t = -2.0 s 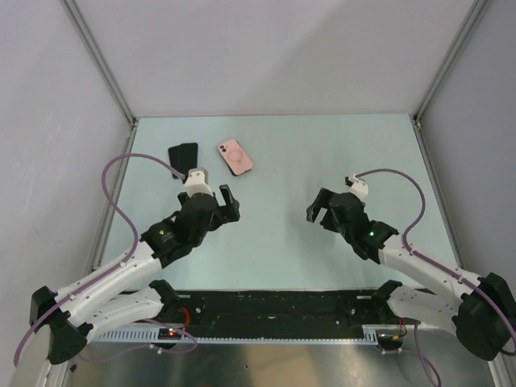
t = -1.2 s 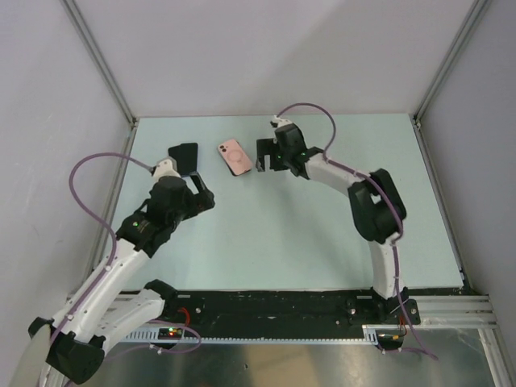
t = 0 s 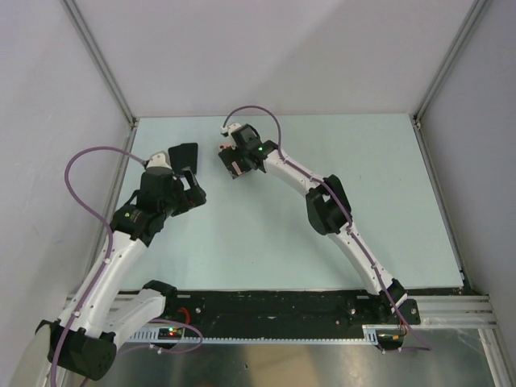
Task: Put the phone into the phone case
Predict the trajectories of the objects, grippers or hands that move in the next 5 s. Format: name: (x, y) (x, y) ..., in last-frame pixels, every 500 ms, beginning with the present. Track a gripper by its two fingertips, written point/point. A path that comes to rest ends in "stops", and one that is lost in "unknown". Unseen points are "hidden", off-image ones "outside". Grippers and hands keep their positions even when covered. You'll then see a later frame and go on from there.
pink phone case: (235, 156) (235, 156) (233, 154) (234, 150) (252, 176) (260, 190) (267, 200) (279, 201) (283, 202) stops
robot's left gripper: (176, 203)/(203, 193) (177, 203)/(203, 193) (178, 203)/(204, 193) (178, 203)/(204, 193) (184, 203)/(209, 192) (193, 206)/(216, 193) (195, 206)/(217, 192) (196, 199)/(219, 184) (183, 150)/(207, 140) (174, 160)/(197, 154) (176, 163)/(198, 157)
robot's right gripper: (233, 173)/(252, 160) (235, 174)/(252, 162) (235, 174)/(250, 164) (235, 159)/(250, 154) (255, 177)/(267, 184) (265, 200)/(267, 216) (275, 197)/(274, 217) (283, 202)/(284, 224) (282, 187)/(295, 201) (290, 196)/(309, 202) (290, 195)/(309, 201)

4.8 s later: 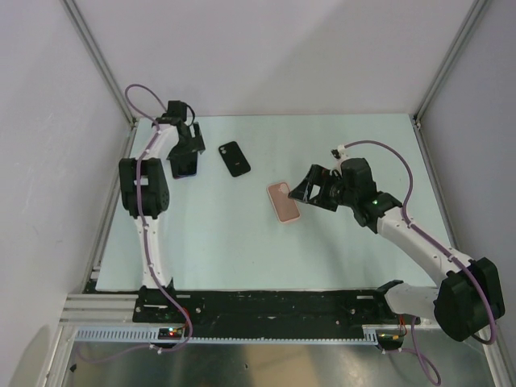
black-screen phone: (188, 160) (188, 160) (189, 160) (192, 161) (204, 183) (218, 207) (227, 214) (231, 211) stops
robot's left gripper: (176, 159)/(199, 153) (176, 166)/(199, 160) (178, 167)/(198, 161) (184, 169)/(201, 163) (201, 191)/(219, 184) (212, 219)/(229, 210) (225, 221)/(241, 211) (232, 220)/(242, 213) (213, 207)/(225, 199) (209, 206)/(231, 199) (216, 201)/(240, 203)
robot's right gripper: (290, 195)/(309, 200) (290, 196)/(308, 202) (289, 197)/(307, 203) (288, 200)/(306, 205) (279, 208)/(299, 212) (252, 219)/(269, 219) (235, 228)/(249, 227) (233, 224)/(241, 224) (234, 220)/(242, 222) (241, 217)/(249, 219) (263, 202)/(272, 205)

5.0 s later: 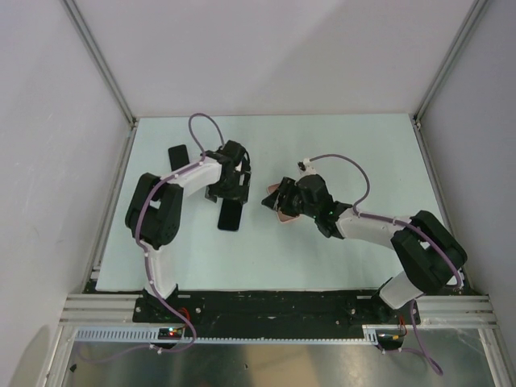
black-screen phone: (231, 211) (231, 211) (233, 212) (240, 214) (244, 216) (256, 210) (267, 221) (269, 225) (271, 221) (274, 206) (278, 180)
robot's left gripper: (217, 201)/(241, 204) (218, 203)/(242, 207) (224, 206)/(243, 208) (232, 210)/(251, 206) (237, 212)/(254, 206) (234, 198)/(257, 191) (249, 173)/(264, 175) (263, 198)/(268, 202) (266, 215)/(268, 218) (268, 206)/(269, 207) (271, 169)/(271, 168)
robot's right gripper: (263, 201)/(273, 204) (264, 204)/(274, 207) (256, 215)/(269, 218) (240, 221)/(252, 222) (240, 221)/(246, 222) (251, 222)/(252, 222) (268, 230)/(269, 230) (272, 235)/(272, 235) (274, 232)/(274, 232) (275, 212)/(278, 209) (286, 192)/(287, 198)

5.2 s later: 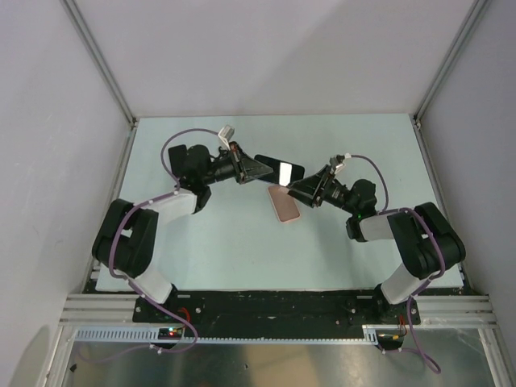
pink phone case: (283, 202) (283, 202) (283, 202) (283, 202) (283, 202) (283, 202) (283, 202) (283, 202) (276, 209) (259, 226) (254, 225)
black-screen phone: (279, 170) (280, 172) (284, 178) (306, 182) (331, 187) (332, 202) (332, 202) (331, 203) (323, 205) (304, 209) (290, 214)
robot's left gripper: (272, 170)/(272, 169) (273, 171)/(273, 171) (277, 177)/(277, 176) (262, 177)/(268, 168) (259, 177)/(270, 179) (260, 187)/(269, 192) (264, 183)/(273, 188) (265, 187)/(271, 190) (260, 195)/(260, 195) (234, 225)/(234, 225) (227, 225)/(239, 215)
robot's right gripper: (288, 184)/(289, 190) (291, 180)/(291, 184) (290, 182)/(290, 183) (303, 185)/(304, 185) (335, 192)/(335, 193) (335, 203)/(336, 204) (335, 203)/(336, 204) (333, 206)/(334, 206) (327, 206)/(328, 207) (304, 211)/(305, 211) (293, 217)/(293, 217)

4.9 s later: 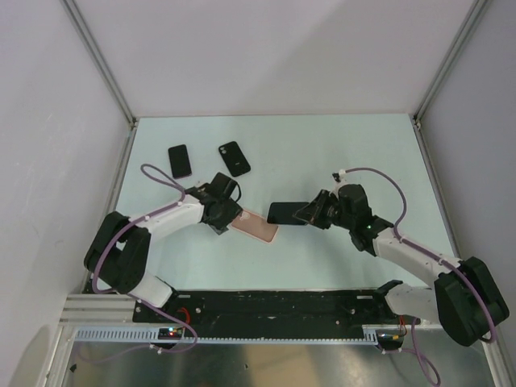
pink phone case: (254, 225) (254, 225) (254, 225) (259, 224) (265, 223) stops
black-screen phone: (290, 214) (288, 217) (293, 216) (288, 217) (282, 218) (271, 220) (265, 221) stops
robot's left gripper: (227, 227)/(239, 215) (232, 204)/(243, 204) (230, 215)/(238, 215) (238, 220)/(238, 220) (243, 224)/(243, 224) (244, 225)/(244, 225) (243, 225)/(243, 225) (239, 224)/(244, 224) (240, 217)/(253, 217) (240, 215)/(240, 215) (240, 220)/(240, 220)
robot's right gripper: (294, 215)/(295, 215) (291, 218)/(292, 219) (296, 217)/(297, 218) (292, 219)/(292, 220) (285, 219)/(286, 219) (275, 222)/(276, 222) (272, 222)/(272, 222) stops

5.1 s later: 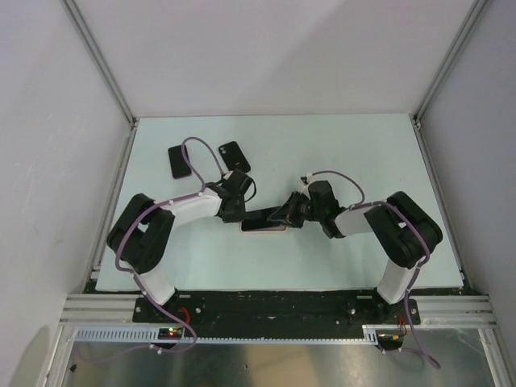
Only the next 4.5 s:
robot's right gripper: (269, 220)/(269, 220) (272, 220)/(274, 222) (280, 223)/(287, 227) (287, 224)/(295, 226) (289, 226)/(291, 227) stops

